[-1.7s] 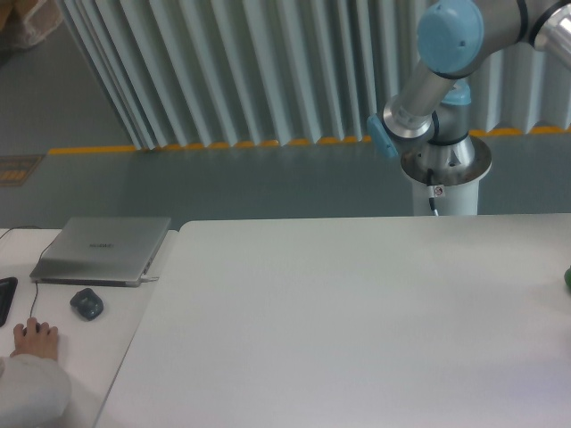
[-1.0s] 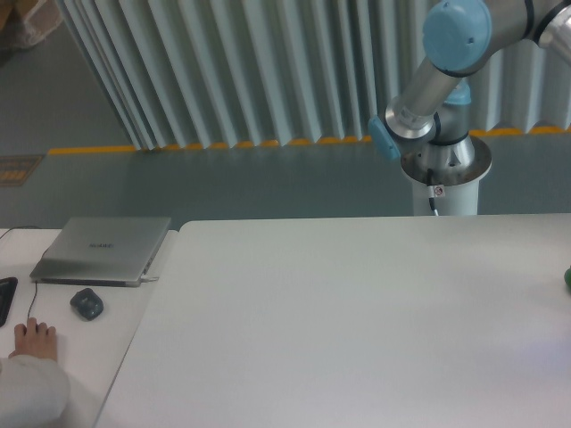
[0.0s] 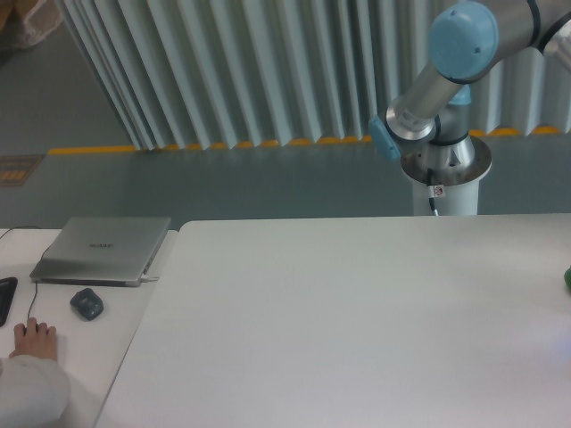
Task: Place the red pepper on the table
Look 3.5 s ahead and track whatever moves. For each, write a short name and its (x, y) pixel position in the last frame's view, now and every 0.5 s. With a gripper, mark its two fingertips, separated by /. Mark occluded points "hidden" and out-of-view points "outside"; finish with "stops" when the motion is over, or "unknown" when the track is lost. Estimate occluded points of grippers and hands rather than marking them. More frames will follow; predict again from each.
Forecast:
red pepper: hidden hidden hidden hidden (546, 319) (465, 340) (441, 352) (444, 354)
gripper: outside outside outside outside (565, 324)/(543, 304) (478, 346)/(459, 327) (481, 352)/(450, 321) (550, 319)/(505, 290)

